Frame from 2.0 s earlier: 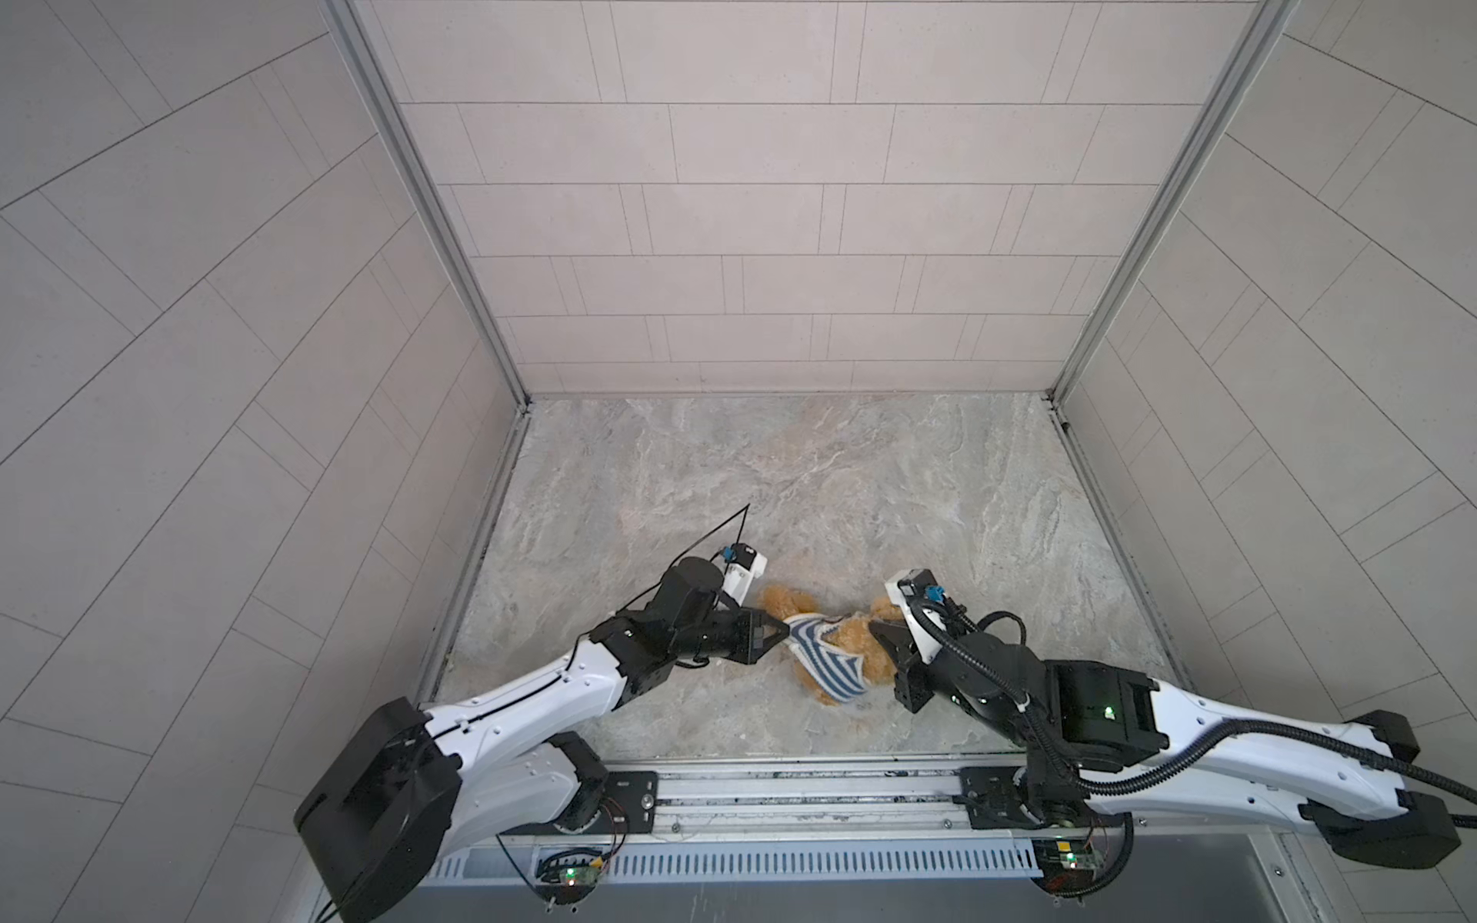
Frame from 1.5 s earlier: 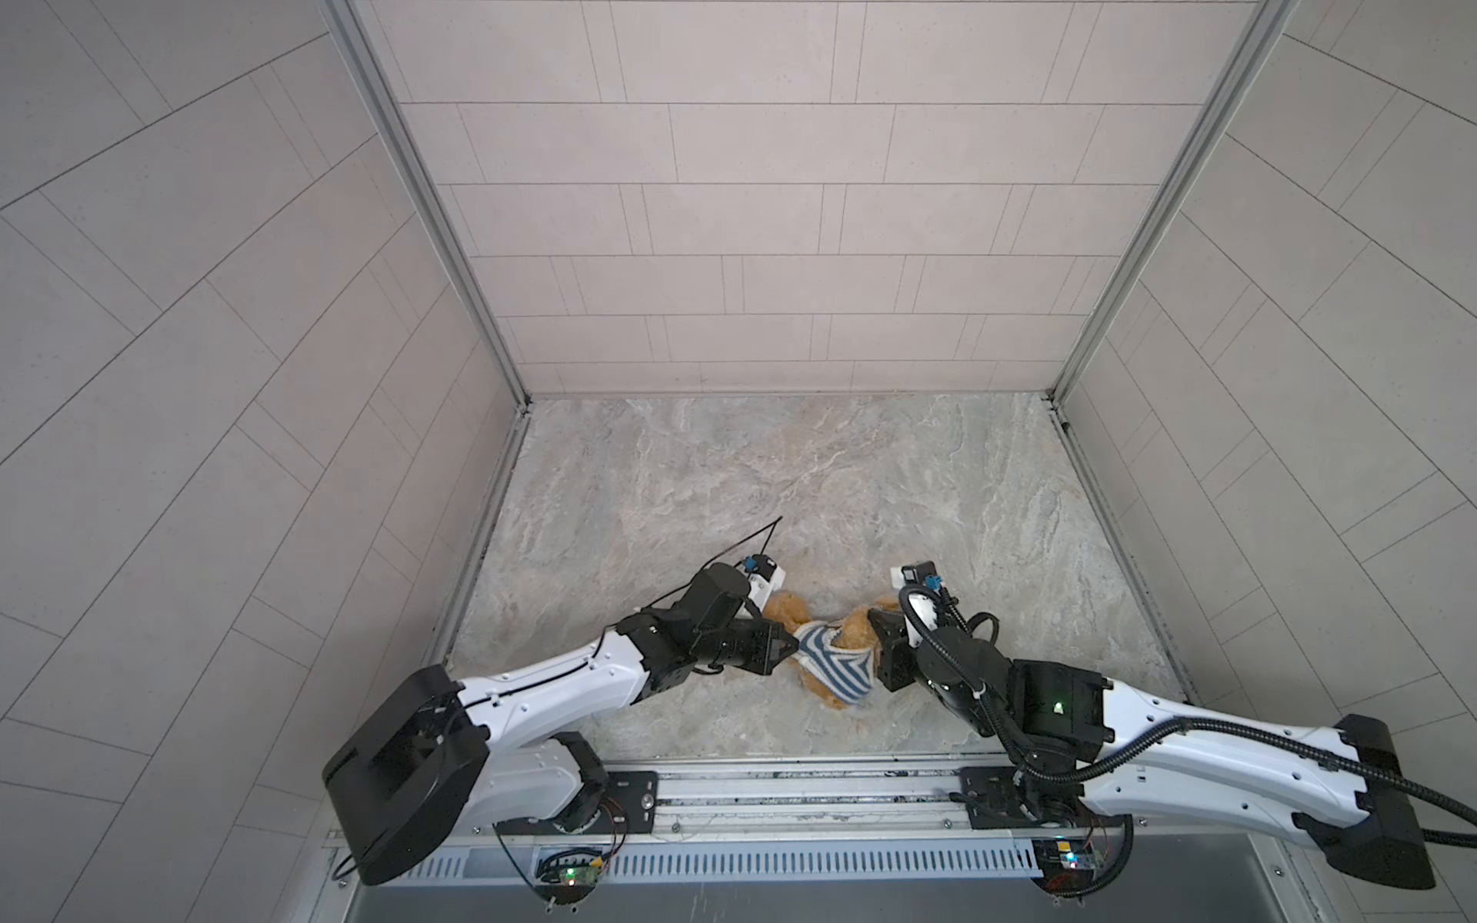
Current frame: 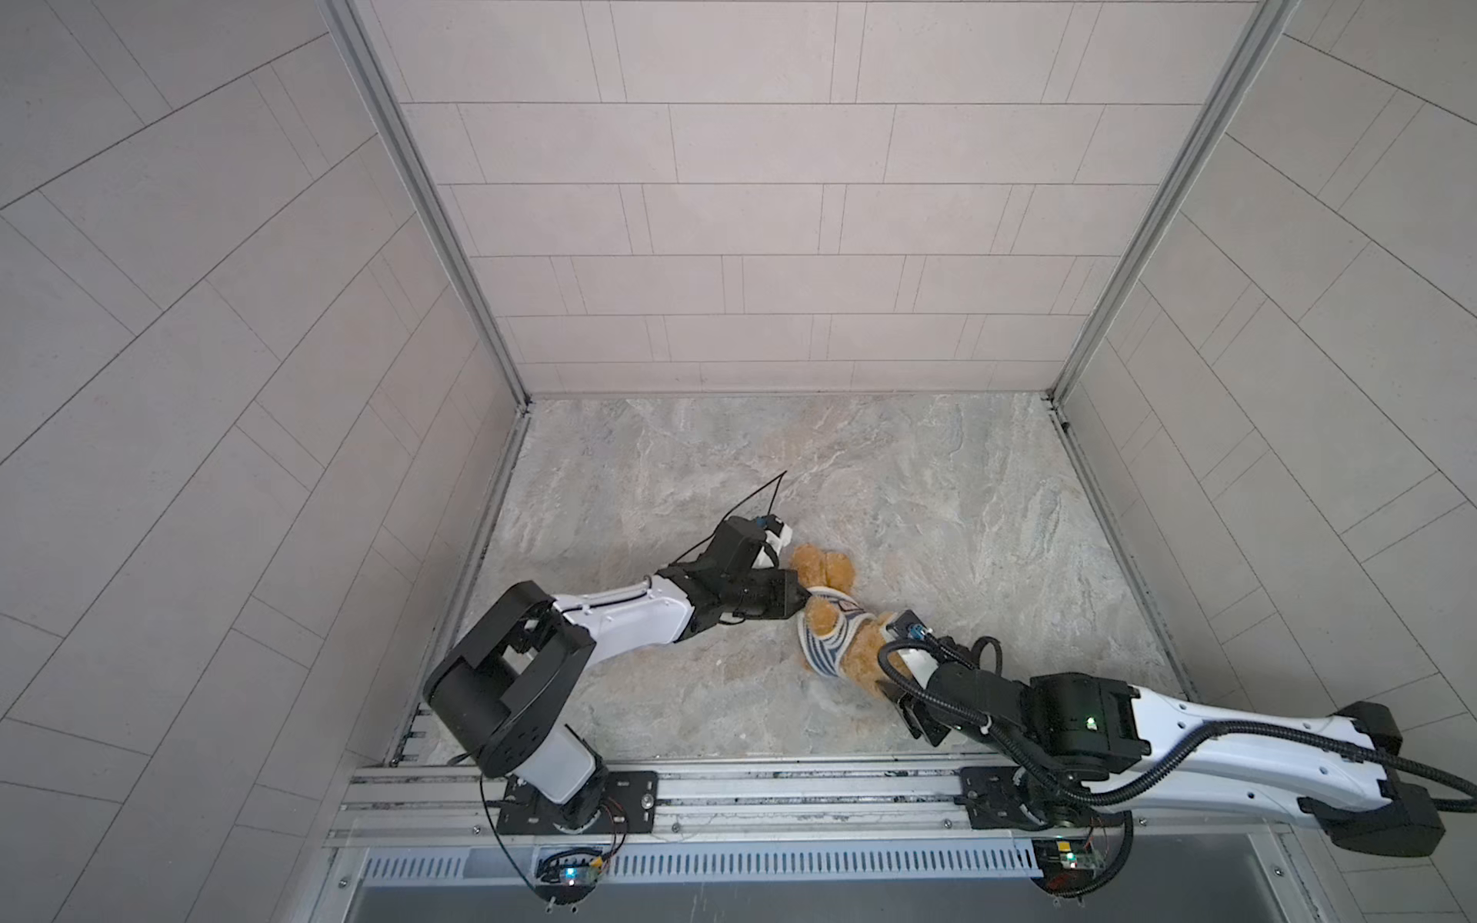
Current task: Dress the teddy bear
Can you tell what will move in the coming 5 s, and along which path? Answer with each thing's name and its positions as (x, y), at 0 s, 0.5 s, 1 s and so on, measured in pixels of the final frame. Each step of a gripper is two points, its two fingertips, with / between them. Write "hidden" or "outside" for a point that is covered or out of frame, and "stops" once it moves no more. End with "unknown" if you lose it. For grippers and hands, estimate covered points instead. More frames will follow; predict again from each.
brown teddy bear: (854, 625) (854, 621) (824, 614) (831, 602) (839, 599) (847, 600) (855, 600) (856, 605) (853, 593) stops
blue and white striped sweater: (831, 635) (828, 630) (787, 621) (797, 601) (806, 593) (809, 594) (808, 595) (810, 602) (818, 589) (827, 581) (837, 577)
left gripper: (810, 593)/(810, 600) (801, 591)/(801, 598) (759, 579)/(759, 586) (771, 601)/(771, 609) (788, 602)/(788, 610) (785, 596)/(785, 603) (767, 594)/(767, 601) (762, 600)/(762, 607) (780, 579)/(780, 585) (797, 563)/(797, 570) (813, 554)/(813, 561)
right gripper: (879, 683)/(893, 646) (889, 669)/(895, 632) (861, 628)/(875, 616) (867, 616)/(878, 606) (873, 613)/(882, 604) (884, 611)/(894, 602) (901, 606)/(912, 597) (909, 607)/(919, 600) (911, 602)/(919, 593) (901, 603)/(908, 594) (884, 610)/(893, 601)

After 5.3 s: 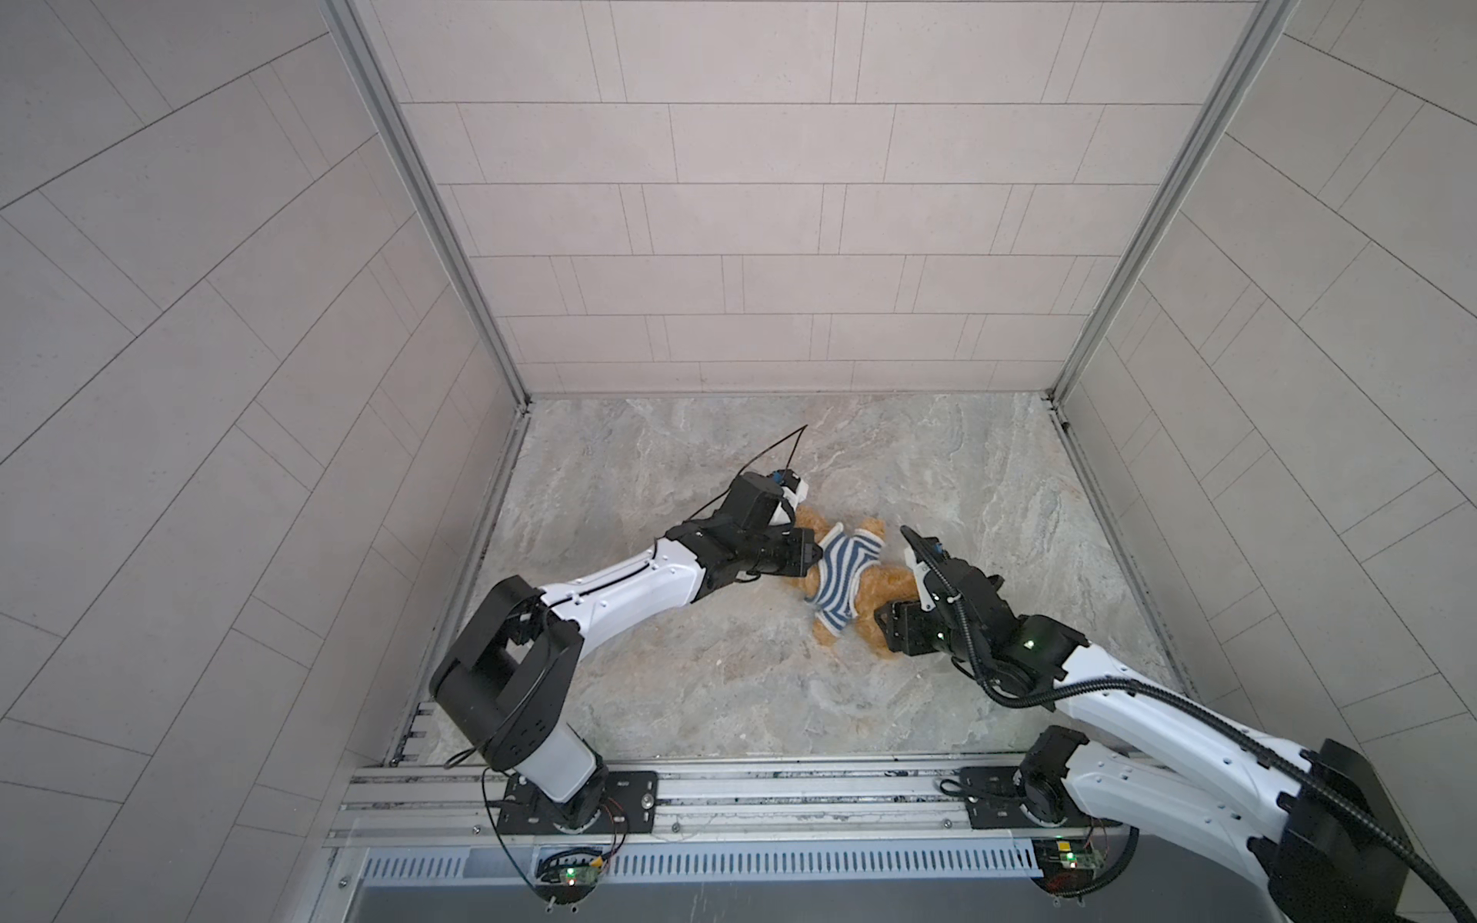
left gripper: (822, 549)/(822, 556) (812, 556)/(812, 564) (816, 571)/(815, 580) (831, 591)/(826, 600) (819, 588)/(817, 598) (803, 594)/(801, 603) (800, 611)/(796, 620) (825, 648)/(820, 658) (840, 655)/(836, 664) (834, 649)/(830, 658) (825, 643)/(820, 652)

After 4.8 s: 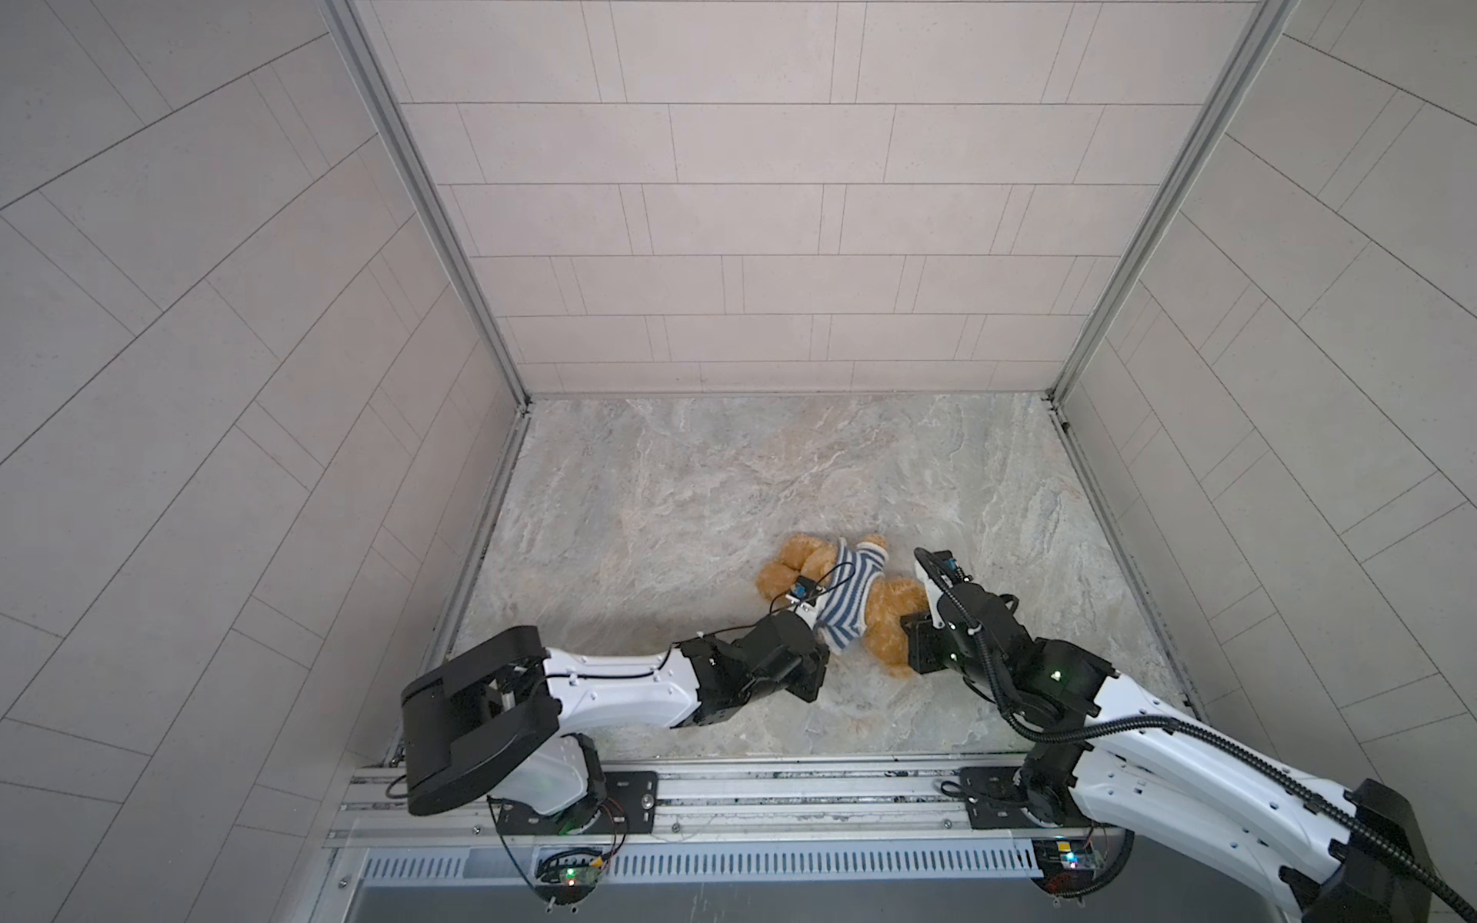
brown teddy bear: (849, 602) (849, 609) (849, 618) (839, 605) (827, 603) (824, 600) (823, 604) (820, 614) stops
blue and white striped sweater: (847, 593) (841, 595) (833, 595) (830, 584) (824, 587) (822, 584) (819, 588) (814, 598) stops
left gripper: (828, 646)/(824, 655) (822, 634)/(817, 643) (824, 607)/(819, 616) (824, 594)/(819, 605) (823, 591)/(818, 603) (823, 590)/(819, 602) (821, 598)/(816, 609) (808, 611)/(803, 621) (792, 598)/(789, 607) (789, 604)/(787, 612) (786, 610)/(784, 618)
right gripper: (900, 621)/(909, 611) (902, 615)/(914, 605) (914, 600)/(939, 586) (905, 618)/(931, 596) (893, 633)/(919, 609) (884, 637)/(910, 618) (880, 639)/(904, 624) (878, 645)/(895, 633) stops

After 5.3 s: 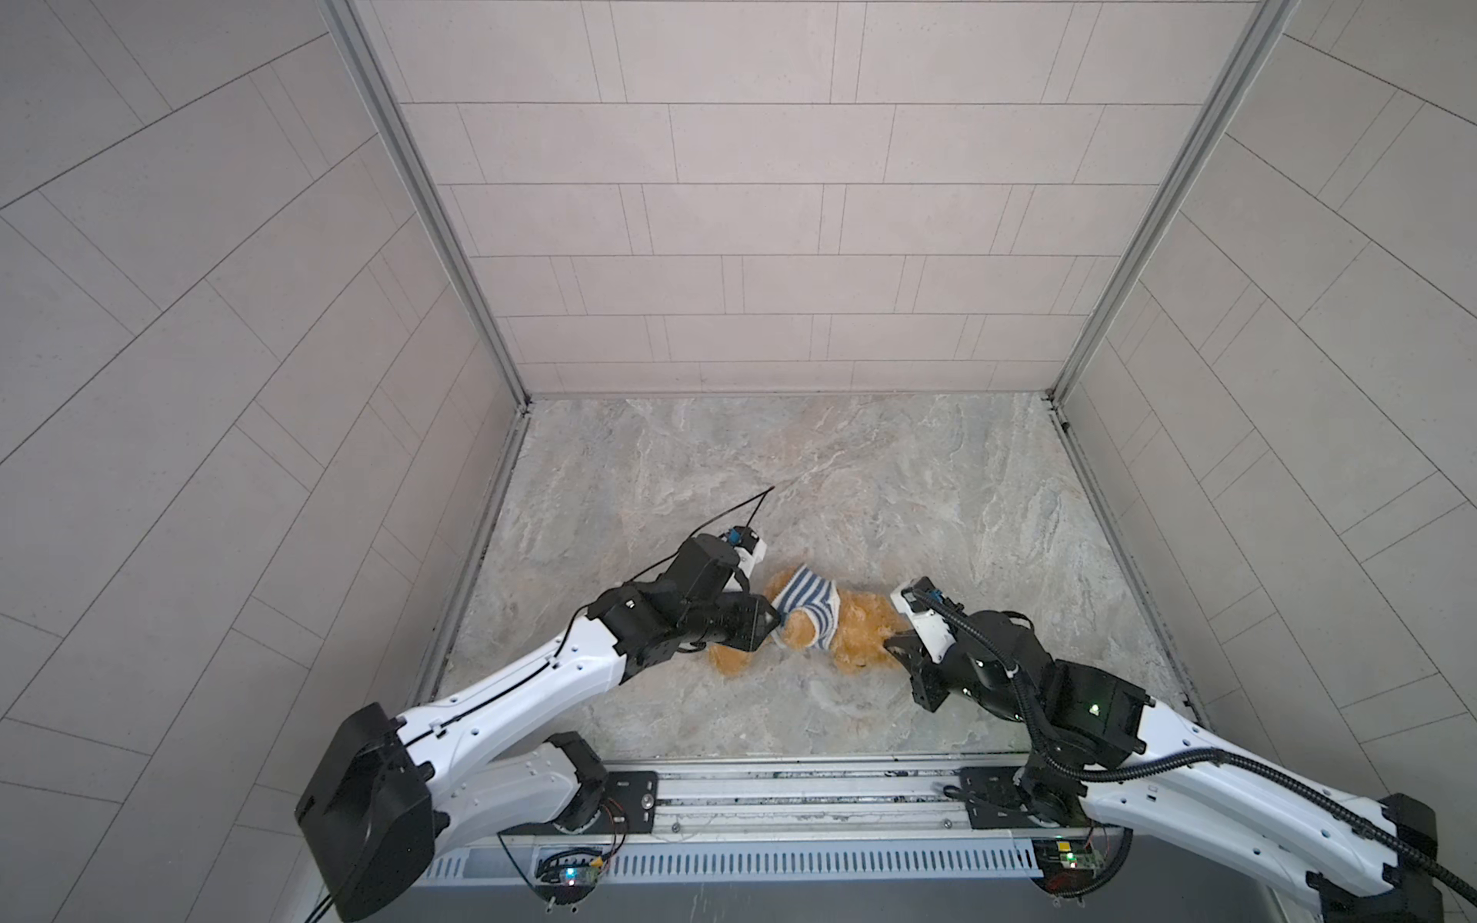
left gripper: (785, 614)/(782, 621) (792, 623)/(788, 632) (803, 630)/(798, 639) (805, 623)/(801, 632) (801, 625)/(796, 635) (803, 633)/(798, 642) (802, 637)/(797, 646) stops
right gripper: (882, 644)/(895, 635) (878, 642)/(892, 631) (872, 639)/(886, 628) (870, 641)/(884, 630) (863, 632)/(891, 605) (836, 625)/(853, 610) (827, 623)/(839, 613) (824, 623)/(834, 614) (822, 621)/(831, 612) (840, 618)/(847, 611) (853, 617)/(866, 606)

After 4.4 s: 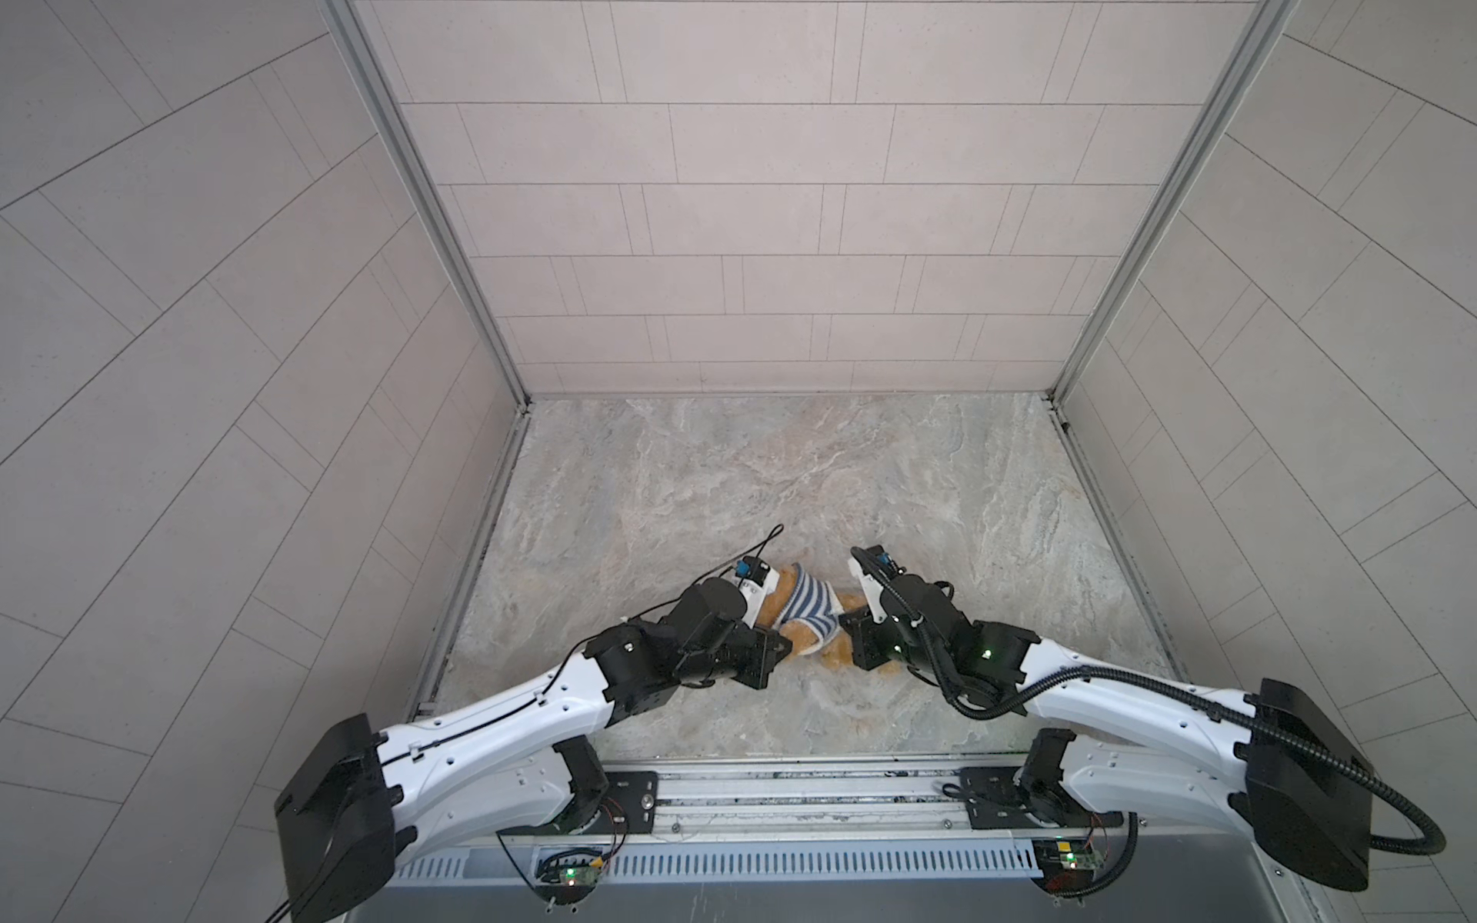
brown teddy bear: (815, 628) (812, 637) (806, 639) (813, 615) (817, 588) (818, 580) (818, 575) (815, 575) stops
blue and white striped sweater: (808, 609) (815, 618) (806, 623) (813, 603) (817, 579) (817, 572) (816, 568) (813, 569) (808, 572) stops
left gripper: (792, 641)/(787, 651) (792, 651)/(787, 660) (802, 623)/(798, 634) (808, 584)/(804, 594) (810, 545)/(808, 554) (813, 543)/(811, 552) (811, 544)/(809, 553) (803, 553)/(800, 563) (796, 565)/(794, 577) (791, 571)/(788, 582) (783, 575)/(781, 587)
right gripper: (838, 618)/(845, 611) (847, 618)/(856, 609) (877, 610)/(904, 594) (880, 615)/(912, 597) (889, 614)/(925, 595) (876, 609)/(907, 595) (870, 604)/(898, 592) (882, 599)/(909, 587) (885, 591)/(909, 581) (866, 578)/(890, 565) (871, 577)/(888, 566)

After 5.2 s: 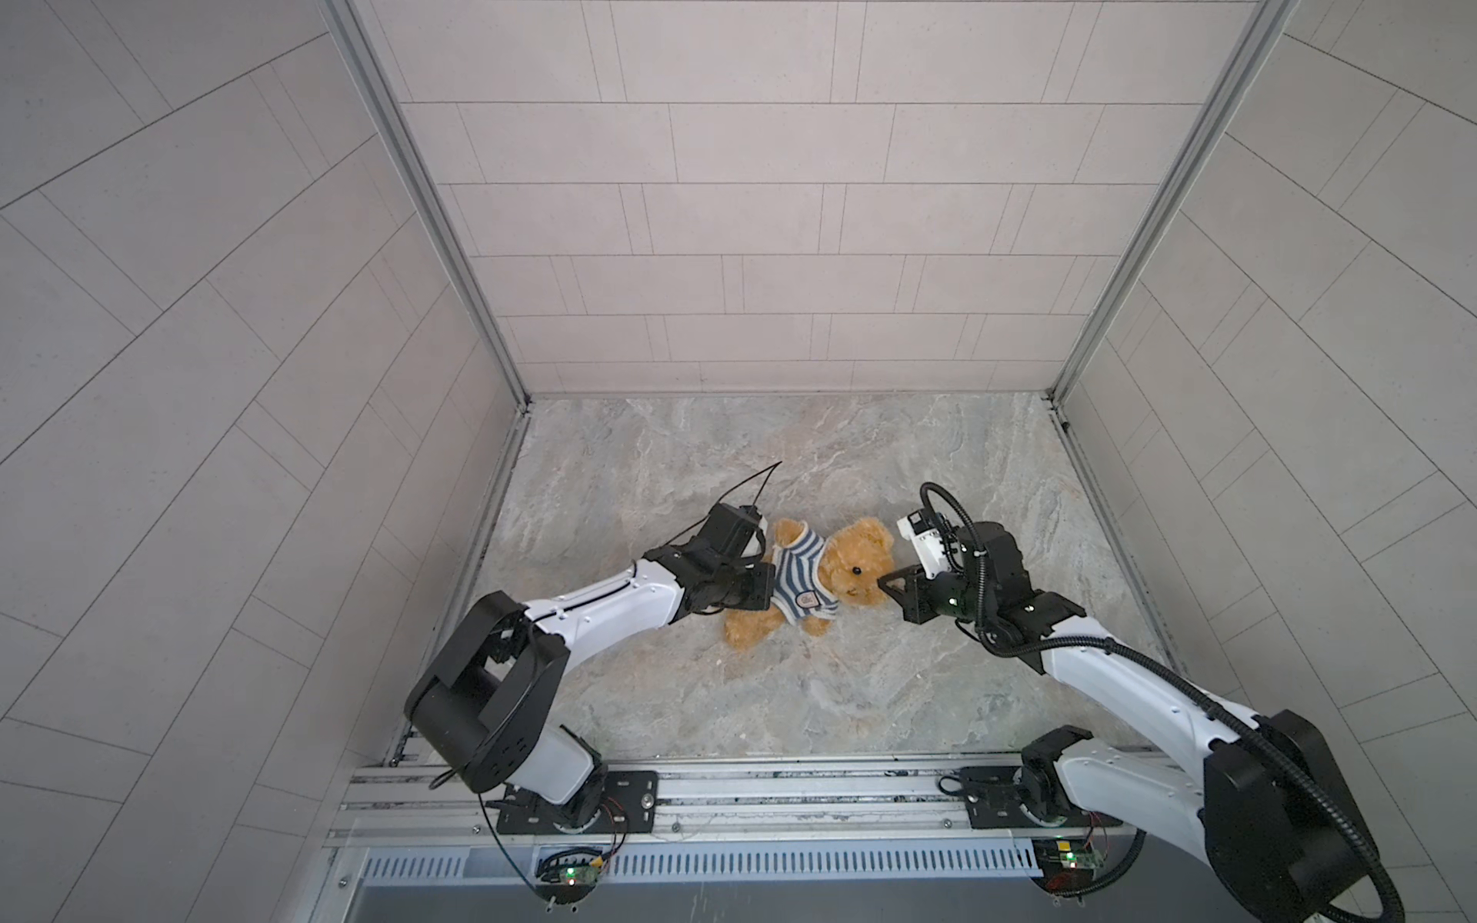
brown teddy bear: (810, 579) (815, 584) (810, 584) (806, 576) (801, 571) (805, 568) (805, 570) (805, 570) (794, 570) (795, 600) (800, 635)
blue and white striped sweater: (801, 577) (808, 581) (805, 581) (802, 574) (799, 568) (798, 568) (798, 570) (797, 568) (787, 570) (794, 588) (802, 608)
left gripper: (775, 577)/(773, 588) (780, 586)/(778, 595) (771, 563)/(766, 575) (768, 565)/(764, 577) (762, 576)/(760, 587) (759, 577)/(757, 588) (759, 585)/(757, 596) (759, 592)/(755, 602) (752, 600)/(748, 611) (762, 588)/(752, 606) (774, 575)/(756, 600)
right gripper: (877, 581)/(893, 572) (879, 595)/(893, 586) (877, 598)/(891, 586) (868, 578)/(882, 566) (860, 555)/(873, 543) (889, 579)/(911, 570) (856, 622)/(882, 613) (830, 614)/(847, 604) (826, 600)/(838, 593) (828, 605)/(838, 596) (832, 613)/(842, 602)

